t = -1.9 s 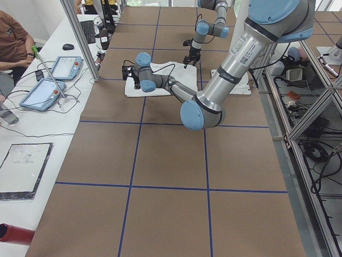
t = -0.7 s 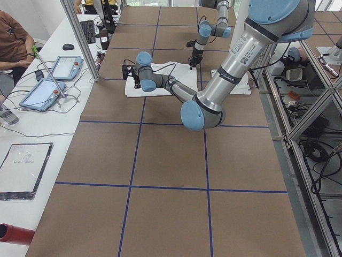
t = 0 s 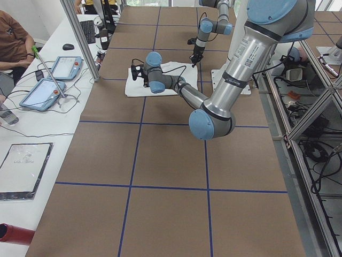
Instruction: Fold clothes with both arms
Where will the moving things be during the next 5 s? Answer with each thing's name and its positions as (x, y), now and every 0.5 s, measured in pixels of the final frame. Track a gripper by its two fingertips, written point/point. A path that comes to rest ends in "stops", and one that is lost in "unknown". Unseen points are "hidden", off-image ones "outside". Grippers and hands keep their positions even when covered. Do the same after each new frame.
white cloth garment: (161, 80) (163, 79) (164, 79) (166, 78) (166, 78) (167, 78) (168, 78) (169, 78) (169, 79) (168, 80) (165, 79)
robot's left gripper: (144, 86)/(143, 78) (172, 82)/(169, 75) (192, 89)/(188, 83) (200, 93)/(195, 87) (205, 94)/(200, 89) (204, 93)/(201, 91) (203, 90)/(203, 90) (212, 79)/(212, 79) (210, 71)/(210, 71) (184, 67)/(184, 67) (165, 75)/(165, 75)
robot's right gripper: (193, 68)/(193, 67) (197, 66)/(197, 66) (198, 66)/(199, 66) (198, 65)/(199, 65) (199, 65)/(199, 65) (199, 65)/(199, 64) (199, 64)/(199, 64) (201, 61)/(201, 61) (198, 49)/(199, 49) (178, 46)/(178, 46) (158, 52)/(159, 52)

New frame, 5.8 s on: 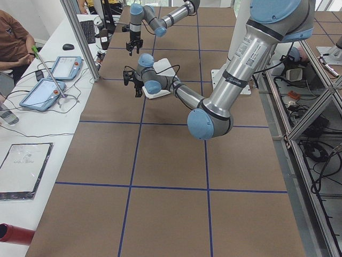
robot's left gripper: (137, 96)/(136, 89) (135, 100)/(136, 89) (128, 113)/(133, 102) (121, 141)/(131, 128) (124, 156)/(133, 141) (126, 160)/(134, 144) (124, 173)/(133, 156) (127, 172)/(136, 154) (137, 171)/(145, 153) (139, 170)/(147, 153) (139, 172)/(147, 154)
robot's right gripper: (132, 56)/(138, 54) (131, 45)/(138, 42) (142, 28)/(144, 23) (156, 14)/(156, 9) (169, 10)/(168, 6) stops

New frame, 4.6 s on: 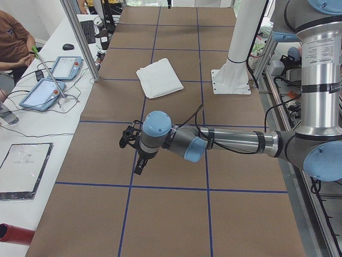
robot's left gripper: (139, 170)/(147, 153) (140, 172)/(148, 154) (140, 174)/(148, 156) (144, 176)/(150, 158) (146, 175)/(152, 157) (146, 174)/(152, 156) (145, 172)/(151, 154) (145, 171)/(151, 153) (145, 173)/(151, 154) stops

